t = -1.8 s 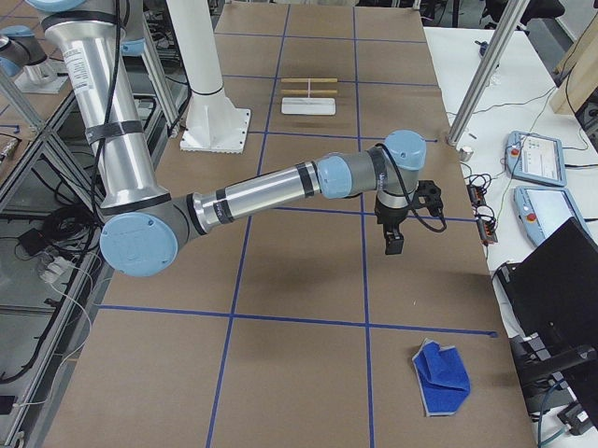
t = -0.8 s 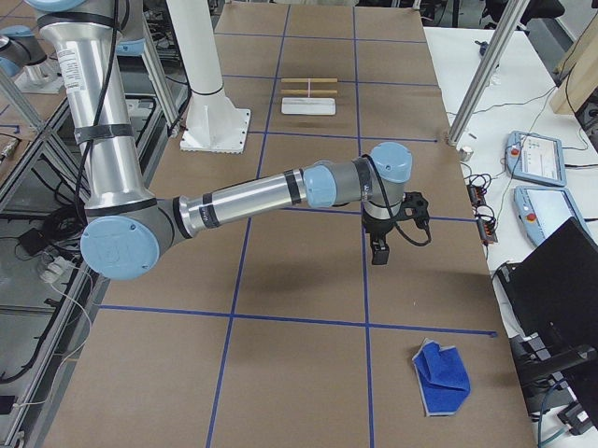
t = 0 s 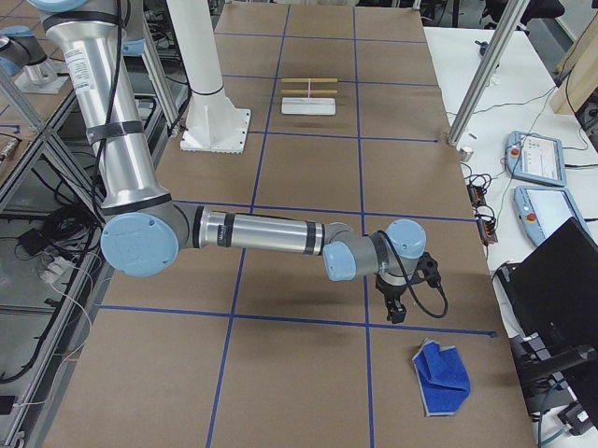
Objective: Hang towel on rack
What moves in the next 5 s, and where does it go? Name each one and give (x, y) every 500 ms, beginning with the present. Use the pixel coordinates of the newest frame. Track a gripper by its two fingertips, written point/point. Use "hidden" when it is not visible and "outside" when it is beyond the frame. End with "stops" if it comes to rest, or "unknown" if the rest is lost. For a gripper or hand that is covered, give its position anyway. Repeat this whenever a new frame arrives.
blue towel: (442, 378) (442, 378) (442, 378) (442, 378) (442, 378) (442, 378) (442, 378) (442, 378) (442, 378) (435, 363) (425, 340)
robot's right gripper: (380, 289)/(391, 318) (402, 321)/(424, 342) (415, 336)/(440, 349) (406, 350)/(427, 359) (422, 352)/(423, 352) (430, 345)/(439, 348) (413, 339)/(446, 350) (409, 341)/(436, 351) (420, 348)/(424, 349) (423, 346)/(424, 346) (427, 327)/(427, 327)

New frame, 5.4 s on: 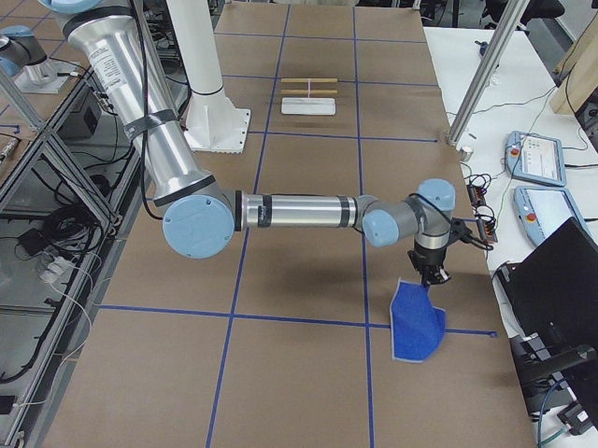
blue towel: (416, 321) (390, 252) (364, 183) (351, 139) (346, 121) (342, 113) (338, 105) (336, 101) (335, 99) stops
robot's left gripper: outside outside (363, 13)/(368, 16) (355, 39)/(368, 39) (335, 56)/(354, 55) (337, 61)/(357, 57) (339, 68)/(360, 60) (336, 73)/(357, 66) (336, 74)/(356, 67) (333, 79)/(352, 72) (339, 80)/(345, 78)
robot's right gripper: (425, 283)/(426, 284) (399, 200)/(399, 201) (370, 146)/(370, 146) (359, 107)/(359, 107) (358, 84)/(358, 84) (354, 74)/(354, 75) (346, 74)/(347, 75) (344, 71)/(344, 71) (342, 67)/(342, 68) stops

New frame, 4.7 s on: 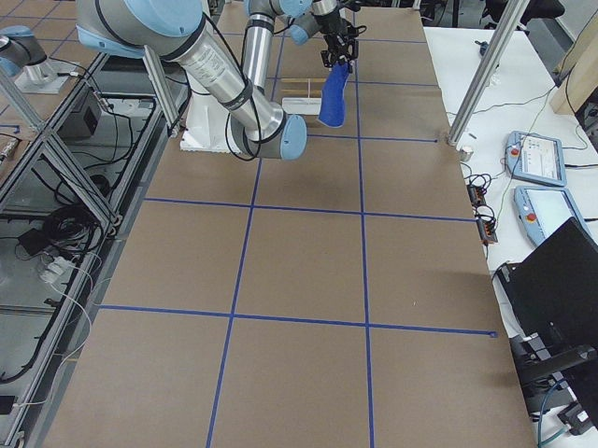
blue towel: (334, 97) (332, 96) (331, 96) (330, 95) (325, 92) (319, 89) (316, 88) (316, 90) stops
robot's left gripper: (334, 80)/(350, 74) (341, 79)/(342, 78) (341, 78)/(342, 78) (333, 77)/(334, 76) (315, 76)/(315, 76) (318, 66)/(318, 66) (320, 62)/(320, 62) (320, 64)/(322, 62) (319, 60)/(325, 57) (333, 47)/(340, 43) (357, 24)/(364, 19)
robot's right gripper: (342, 65)/(342, 65) (342, 66)/(342, 66) (338, 65)/(342, 69) (320, 70)/(331, 80) (321, 84)/(331, 96) (327, 94)/(335, 107) (332, 106)/(338, 119) (334, 108)/(340, 122) (335, 108)/(341, 123) (338, 115)/(344, 131) (353, 138)/(356, 157)

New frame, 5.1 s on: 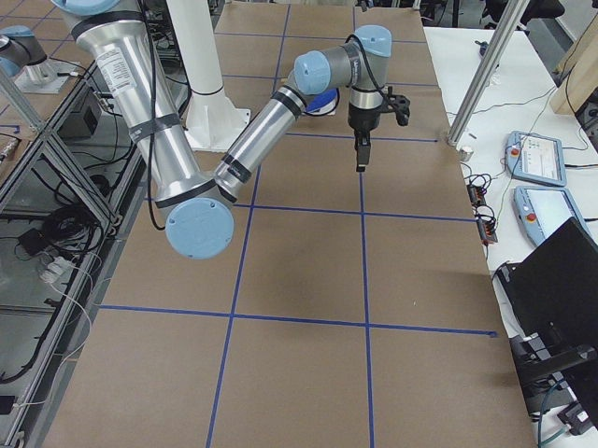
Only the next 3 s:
robot's left gripper: (363, 17)/(369, 13) outside/(377, 1) outside/(372, 0) outside/(363, 2) outside/(358, 2) stops
robot's right gripper: (357, 148)/(359, 168) (369, 192)/(372, 217) (372, 221)/(376, 249) (372, 227)/(376, 256) (371, 229)/(377, 258) (372, 223)/(378, 252) (371, 224)/(377, 252)

